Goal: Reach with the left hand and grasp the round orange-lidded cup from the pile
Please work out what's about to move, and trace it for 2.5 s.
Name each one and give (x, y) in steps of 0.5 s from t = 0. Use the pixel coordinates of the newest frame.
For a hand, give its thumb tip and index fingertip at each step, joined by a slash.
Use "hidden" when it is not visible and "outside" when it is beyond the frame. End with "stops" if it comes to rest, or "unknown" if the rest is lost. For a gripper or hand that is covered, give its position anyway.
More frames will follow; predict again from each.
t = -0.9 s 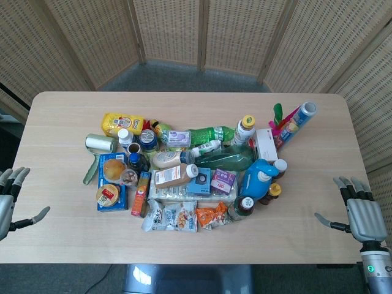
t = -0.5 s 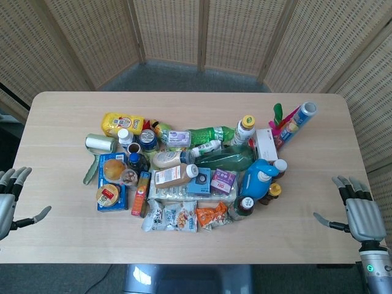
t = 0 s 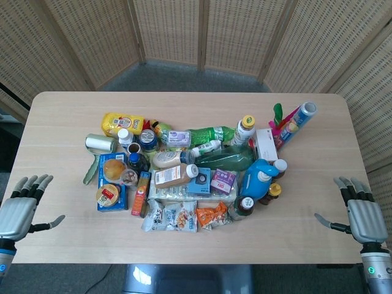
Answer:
left hand: (64, 216)/(52, 176) (88, 214)/(81, 177) (106, 211)/(101, 175) (111, 213)/(108, 179) (107, 211)/(104, 182) (104, 211)/(102, 183)
right hand: (315, 214)/(334, 178) (318, 216)/(339, 180) (322, 216)/(343, 181) (324, 216)/(345, 182) stops

